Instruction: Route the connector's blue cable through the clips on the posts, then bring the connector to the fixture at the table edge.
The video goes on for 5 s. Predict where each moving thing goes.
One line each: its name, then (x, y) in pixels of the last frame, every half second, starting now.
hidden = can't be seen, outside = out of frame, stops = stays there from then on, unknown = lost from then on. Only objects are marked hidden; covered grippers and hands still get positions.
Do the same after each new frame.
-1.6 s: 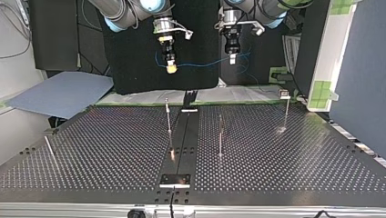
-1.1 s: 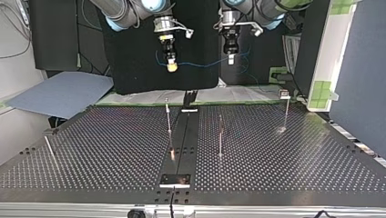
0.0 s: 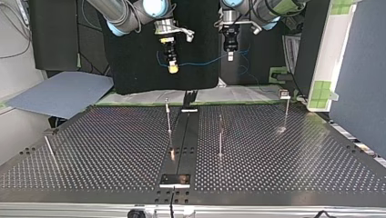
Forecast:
yellow connector: (174, 69) (171, 67) (172, 77) (163, 88) (155, 92) (153, 99) (153, 107) (153, 114) (147, 116) (146, 117) (144, 118)
blue cable: (219, 59) (218, 55) (220, 63) (214, 78) (209, 87) (208, 94) (207, 101) (207, 107) (206, 111) (205, 114) (205, 115)
robot's left gripper: (230, 60) (231, 55) (236, 60) (236, 78) (241, 92) (240, 96) (242, 101) (240, 112) (242, 119) (241, 123) (244, 133)
robot's right gripper: (174, 69) (172, 66) (173, 76) (164, 87) (156, 92) (155, 99) (155, 109) (155, 113) (150, 115) (148, 115) (146, 116)

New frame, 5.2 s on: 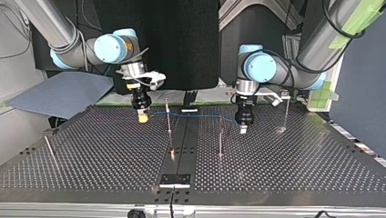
yellow connector: (143, 118) (144, 121) (143, 127) (141, 135) (139, 137) (146, 139) stops
blue cable: (205, 116) (205, 116) (206, 116) (206, 125) (205, 125) (207, 125) (207, 125) (207, 126) stops
robot's left gripper: (243, 132) (242, 136) (244, 141) (248, 143) (248, 143) (249, 143) (251, 144) (250, 144) (247, 135) (238, 121) (230, 118)
robot's right gripper: (146, 116) (146, 120) (145, 125) (144, 133) (142, 135) (148, 137) (145, 139) (145, 138) stops

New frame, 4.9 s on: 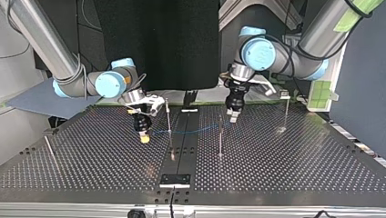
robot's left gripper: (231, 117) (227, 118) (226, 118) (222, 115) (210, 116) (194, 107) (187, 109) (200, 125) (202, 119) (201, 122) (200, 130)

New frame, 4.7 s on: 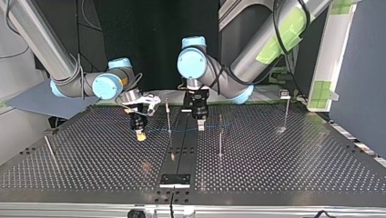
yellow connector: (141, 137) (142, 137) (142, 137) (142, 137) (142, 137) (143, 136) (143, 136) (143, 136) (143, 135) (144, 129) (145, 121)
blue cable: (204, 127) (204, 128) (204, 128) (204, 128) (204, 129) (204, 129) (204, 129) (204, 129) (204, 128) (204, 122) (204, 112)
robot's left gripper: (201, 125) (201, 136) (202, 136) (203, 136) (202, 135) (202, 135) (201, 137) (201, 137) (202, 136) (198, 129) (195, 115)
robot's right gripper: (143, 134) (144, 134) (144, 134) (144, 134) (144, 134) (145, 133) (145, 133) (145, 132) (145, 132) (145, 127) (147, 118)

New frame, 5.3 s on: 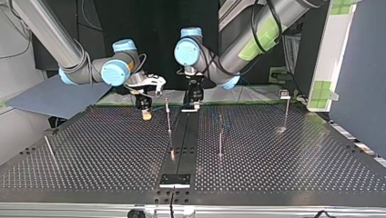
yellow connector: (147, 116) (148, 108) (148, 106) (145, 103) (141, 103) (141, 102) (139, 103) (137, 104) stops
blue cable: (206, 107) (206, 103) (206, 101) (204, 101) (202, 101) (202, 101) (200, 102) (199, 104) stops
robot's left gripper: (197, 108) (195, 101) (194, 100) (191, 98) (190, 98) (187, 98) (181, 100) (181, 100) (182, 103) (183, 101) (182, 105)
robot's right gripper: (148, 114) (149, 105) (150, 105) (147, 100) (142, 101) (143, 100) (141, 100) (139, 101) stops

